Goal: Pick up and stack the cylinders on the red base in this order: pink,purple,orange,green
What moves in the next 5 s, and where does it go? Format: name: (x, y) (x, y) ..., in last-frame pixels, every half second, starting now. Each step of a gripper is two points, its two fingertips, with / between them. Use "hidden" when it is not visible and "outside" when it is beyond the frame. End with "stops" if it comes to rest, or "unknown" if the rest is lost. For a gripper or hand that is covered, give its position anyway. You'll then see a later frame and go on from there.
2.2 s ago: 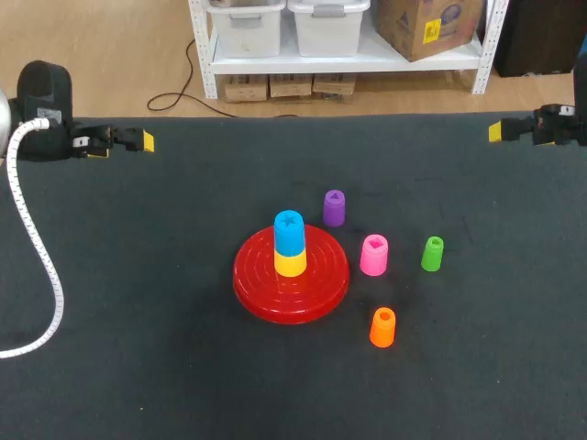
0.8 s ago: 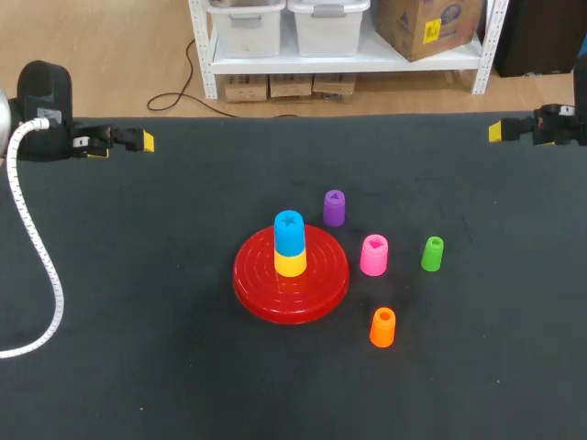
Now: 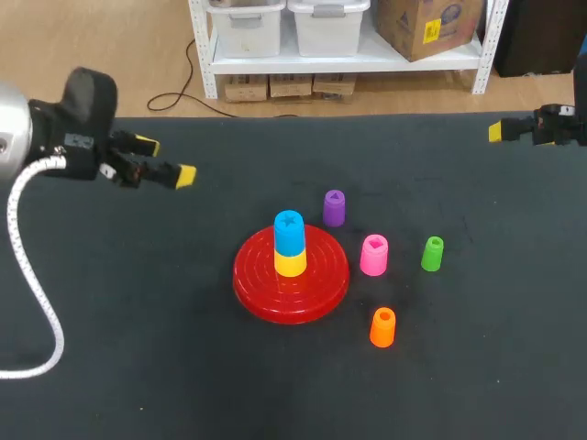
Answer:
robot's left gripper: (156, 151)/(190, 176) (184, 170)/(196, 216) (186, 174)/(182, 221) stops
robot's right gripper: (494, 136)/(534, 139) (493, 136)/(534, 139) (493, 136)/(534, 139) (493, 136)/(534, 139) (493, 136)/(534, 139) (472, 142)/(513, 140) (396, 188)/(435, 167) (378, 234)/(414, 202) (364, 252)/(400, 218) (358, 251)/(392, 217) (361, 254)/(395, 219)

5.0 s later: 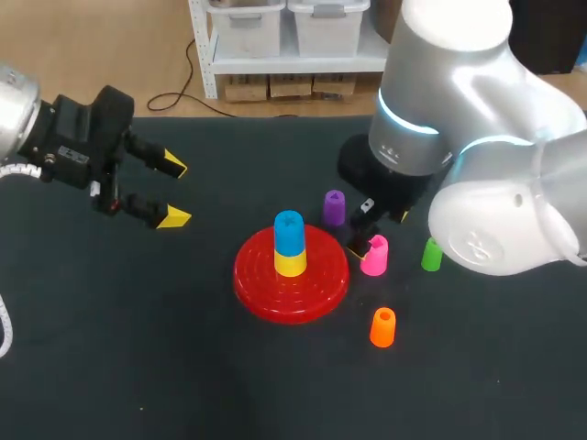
pink cylinder: (374, 255) (374, 255) (374, 255) (373, 256) (373, 255) (371, 246) (361, 203) (315, 201) (287, 202) (288, 206) (288, 209)
robot's right gripper: (361, 254)/(395, 219) (361, 261)/(394, 224) (363, 255)/(394, 225) (369, 254)/(384, 239) (367, 253)/(383, 236) (369, 249)/(383, 235) (357, 201)/(371, 186) (296, 191)/(308, 172) (281, 202)/(293, 183) (282, 206)/(294, 188) (284, 206)/(296, 189)

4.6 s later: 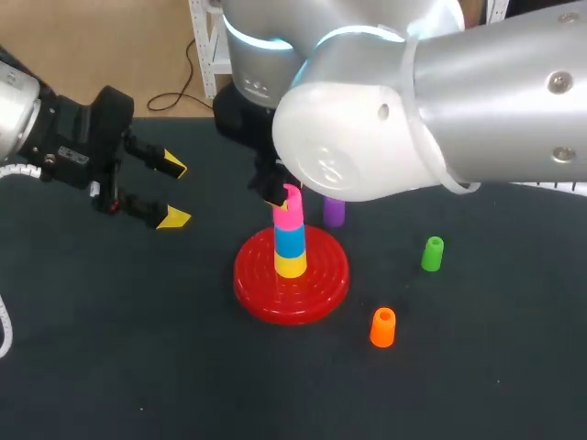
robot's right gripper: (283, 205)/(294, 187) (284, 207)/(296, 189) (281, 209)/(293, 192) (284, 211)/(298, 194) (283, 192)/(313, 160) (317, 170)/(357, 134) (324, 179)/(364, 147) (321, 203)/(360, 176) (324, 204)/(356, 183) (329, 203)/(345, 192) (329, 203)/(342, 194)

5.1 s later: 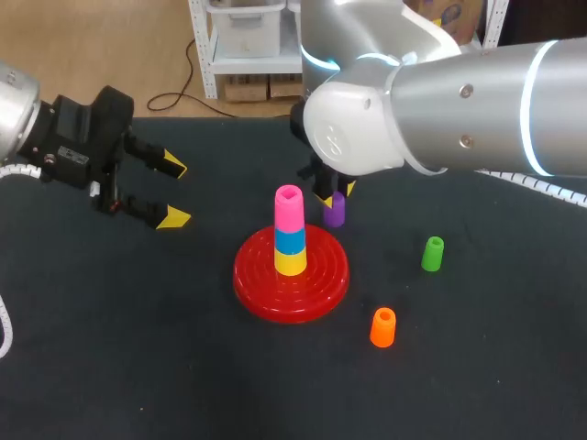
purple cylinder: (334, 208) (336, 206) (332, 195) (319, 171) (306, 150) (294, 162) (287, 180) (286, 184) stops
robot's right gripper: (330, 203)/(343, 195) (332, 198)/(346, 190) (329, 194)/(342, 186) (316, 156)/(330, 146) (298, 127)/(314, 116) (286, 162)/(300, 148) (283, 173)/(297, 159) (284, 181)/(296, 167) (284, 187)/(297, 173) (281, 173)/(309, 144) (338, 197)/(367, 151)

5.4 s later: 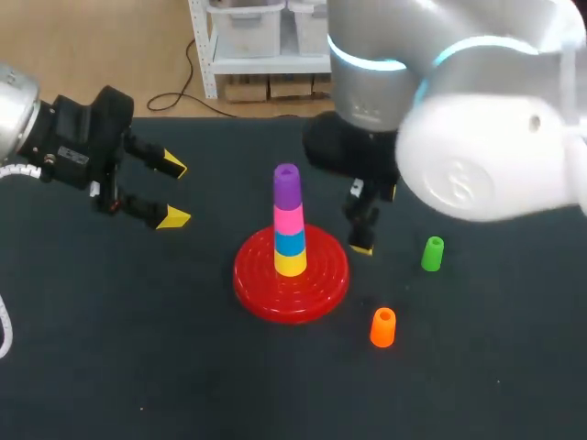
orange cylinder: (382, 327) (382, 327) (382, 327) (382, 327) (382, 327) (382, 327) (382, 327) (377, 324) (365, 261) (343, 167) (312, 161)
robot's right gripper: (365, 248)/(385, 200) (377, 285)/(387, 235) (377, 287)/(388, 237) (379, 302)/(386, 249) (381, 331)/(387, 278) (384, 321)/(387, 296) (386, 325)/(388, 303) (381, 320)/(383, 305) (369, 260)/(370, 243) (351, 163)/(352, 145) (308, 143)/(308, 125)

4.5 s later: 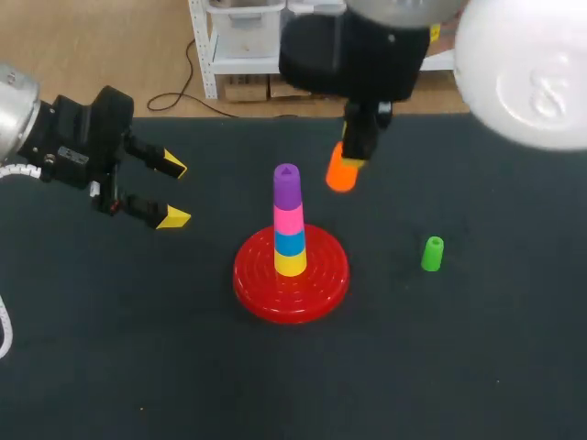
orange cylinder: (343, 167) (312, 161) (288, 157) stops
robot's right gripper: (351, 163)/(352, 145) (308, 143)/(308, 125) (288, 151)/(289, 136) (285, 154)/(287, 139) (288, 150)/(290, 135) (290, 154)/(292, 140) (280, 154)/(283, 138) (337, 152)/(352, 102) (424, 211)/(446, 167) (434, 239)/(455, 198) (431, 238)/(452, 196)

